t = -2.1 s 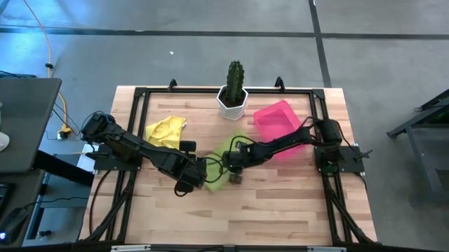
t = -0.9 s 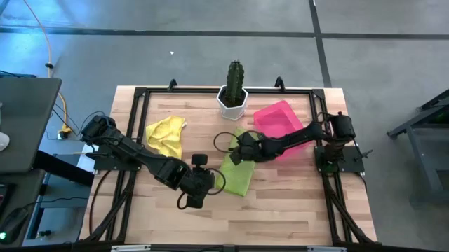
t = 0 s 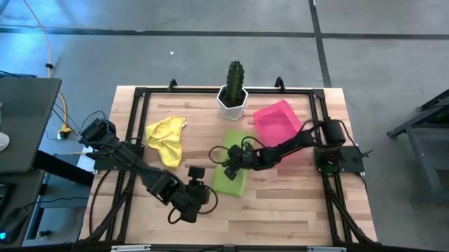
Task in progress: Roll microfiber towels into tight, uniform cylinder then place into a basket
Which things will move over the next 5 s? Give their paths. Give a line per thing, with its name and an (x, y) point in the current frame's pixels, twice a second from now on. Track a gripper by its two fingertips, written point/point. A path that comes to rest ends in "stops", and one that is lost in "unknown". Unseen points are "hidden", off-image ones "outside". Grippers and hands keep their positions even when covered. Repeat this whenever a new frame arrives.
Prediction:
green microfiber towel: (234, 162) (229, 172) (229, 172) (229, 172) (229, 172) (229, 172) (229, 172) (230, 174) (230, 177) stops
robot's left gripper: (208, 192)/(207, 197) (205, 196)/(204, 201) (213, 192)/(211, 198) (220, 193)/(218, 200) (215, 200)/(212, 206) (219, 201)/(215, 206) (218, 200)/(215, 206) (216, 204)/(216, 204) (214, 208)/(214, 209) (215, 204)/(211, 210) (219, 206)/(214, 211)
robot's right gripper: (226, 163)/(229, 159) (220, 177)/(221, 173) (240, 198)/(240, 191) (243, 202)/(241, 192) (246, 200)/(243, 191) (249, 203)/(244, 194) (247, 203)/(244, 196) (245, 202)/(245, 201) stops

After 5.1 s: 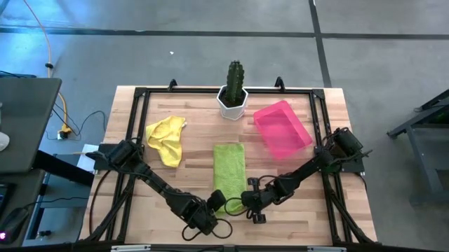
robot's left gripper: (218, 206)/(213, 211) (220, 204)/(215, 207) (218, 207)/(217, 209) (215, 211)/(215, 211) (213, 210)/(213, 210) (211, 201)/(211, 201) (210, 197)/(210, 197) (211, 195)/(211, 195) (210, 196)/(210, 196) (209, 198)/(209, 198) (199, 191)/(198, 195)
robot's right gripper: (244, 205)/(244, 204) (244, 205)/(244, 204) (244, 205)/(244, 205) (243, 208)/(243, 208) (238, 205)/(238, 205) (237, 205)/(237, 204) (240, 206)/(240, 202) (234, 206)/(233, 200) stops

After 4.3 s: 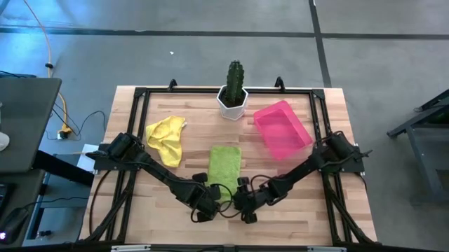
green microfiber towel: (224, 175) (224, 175) (224, 174) (224, 172) (224, 167) (224, 165) (224, 164) (220, 163) stops
robot's left gripper: (210, 198)/(210, 198) (206, 197)/(206, 200) (202, 198)/(202, 202) (214, 205)/(213, 209) (203, 189)/(202, 193) (208, 189)/(207, 194) (211, 178)/(210, 183) (208, 181)/(208, 185) (208, 178)/(209, 182) (208, 179)/(209, 183) (207, 181)/(209, 185)
robot's right gripper: (234, 208)/(233, 198) (234, 207)/(233, 198) (234, 206)/(233, 198) (233, 206)/(232, 198) (229, 198)/(230, 190) (228, 195)/(229, 187) (228, 194)/(228, 186) (228, 193)/(228, 184) (231, 192)/(231, 183) (229, 186)/(229, 178) (229, 184)/(229, 184)

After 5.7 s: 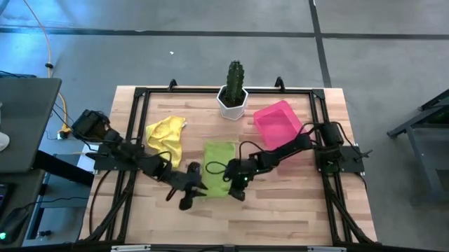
robot's left gripper: (208, 191)/(207, 196) (204, 190)/(203, 195) (206, 179)/(206, 184) (205, 191)/(204, 196) (203, 196)/(203, 196) (204, 192)/(204, 192) stops
robot's right gripper: (229, 193)/(229, 193) (226, 185)/(226, 185) (225, 186)/(225, 186) (225, 186)/(225, 186) (227, 192)/(227, 189) (230, 205)/(227, 200) (227, 193)/(225, 188) (224, 189)/(222, 183) (226, 199)/(222, 191) (227, 191)/(225, 182) (229, 191)/(227, 183)

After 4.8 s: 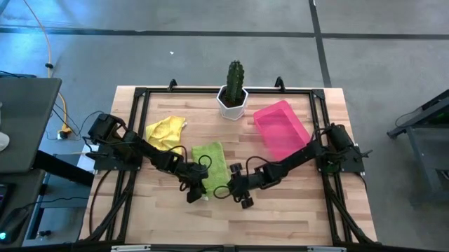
robot's left gripper: (206, 191)/(206, 191) (206, 191)/(206, 191) (206, 192)/(206, 192) (204, 198)/(203, 201) (203, 198)/(200, 204) (206, 189)/(204, 196) (206, 186)/(205, 193) (202, 195)/(202, 201) stops
robot's right gripper: (229, 193)/(227, 185) (229, 190)/(228, 185) (230, 193)/(230, 193) (230, 191)/(230, 191) (230, 191)/(230, 191) (230, 191)/(230, 191) (229, 191)/(229, 190) (229, 197)/(227, 190) (228, 199)/(226, 192) (227, 195)/(225, 186) (228, 197)/(226, 188)

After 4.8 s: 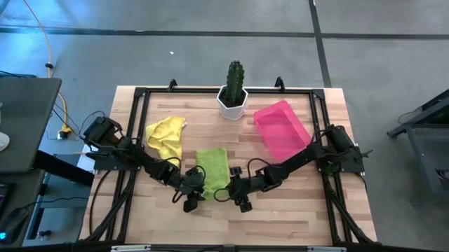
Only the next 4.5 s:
robot's left gripper: (203, 194)/(203, 200) (204, 195)/(204, 201) (203, 198)/(203, 204) (201, 195)/(199, 202) (202, 194)/(200, 201) (207, 185)/(206, 191) (209, 188)/(207, 196) (208, 183)/(206, 192) (206, 190)/(205, 193) (204, 182)/(203, 191)

